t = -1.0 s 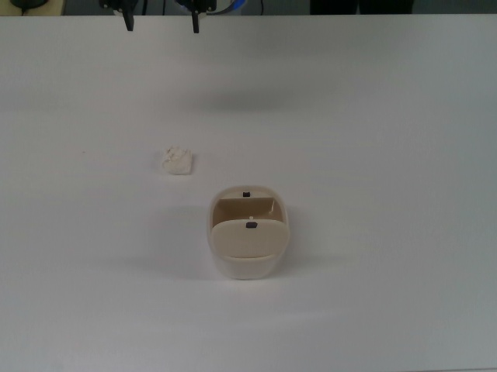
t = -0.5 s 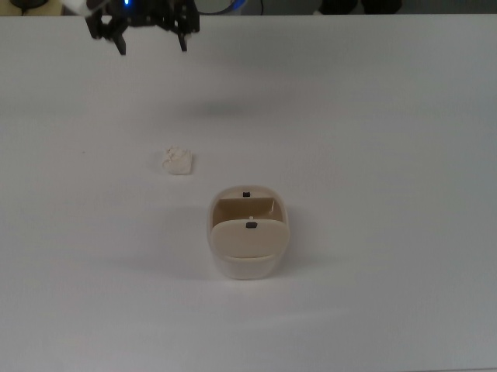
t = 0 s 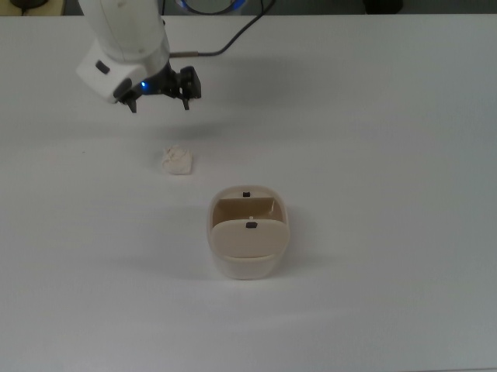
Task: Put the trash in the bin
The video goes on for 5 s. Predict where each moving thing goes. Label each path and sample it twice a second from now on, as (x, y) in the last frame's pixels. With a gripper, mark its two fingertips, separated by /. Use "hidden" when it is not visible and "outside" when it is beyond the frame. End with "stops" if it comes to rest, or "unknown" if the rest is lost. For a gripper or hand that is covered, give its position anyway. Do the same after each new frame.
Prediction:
crumpled white paper: (177, 161) (177, 161) (173, 164) (179, 170) (238, 203) hidden hidden hidden hidden hidden hidden
gripper: (138, 108)/(186, 106) (147, 152)/(191, 149) (160, 159)/(184, 156) (164, 165)/(189, 162) (220, 196)/(251, 191) (213, 190)/(268, 182) (179, 107)/(235, 104) (154, 51)/(211, 53) (122, 32)/(181, 38) (125, 21)/(184, 27) (124, 24)/(183, 29)

